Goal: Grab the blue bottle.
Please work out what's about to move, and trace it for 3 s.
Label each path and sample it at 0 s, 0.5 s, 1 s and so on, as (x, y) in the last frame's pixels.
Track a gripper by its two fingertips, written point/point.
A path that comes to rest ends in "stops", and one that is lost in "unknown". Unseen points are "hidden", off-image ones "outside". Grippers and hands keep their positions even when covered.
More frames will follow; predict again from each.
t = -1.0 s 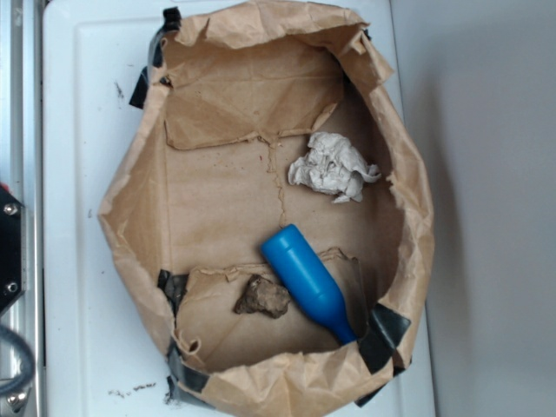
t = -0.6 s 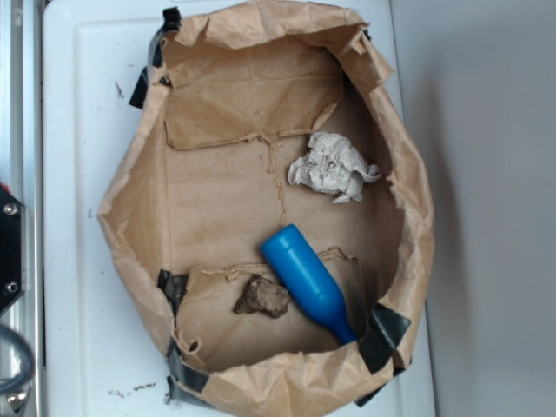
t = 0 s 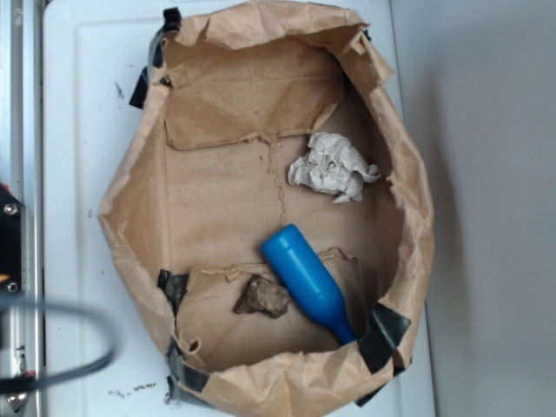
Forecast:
blue plastic bottle: (309, 283) (309, 283) (309, 283) (311, 283) (320, 282) (327, 279) (319, 283)
black robot gripper: outside outside (283, 242)/(339, 212) (285, 262)/(340, 235) (301, 280)/(349, 252) (306, 285)/(353, 258) (288, 290)/(340, 262)

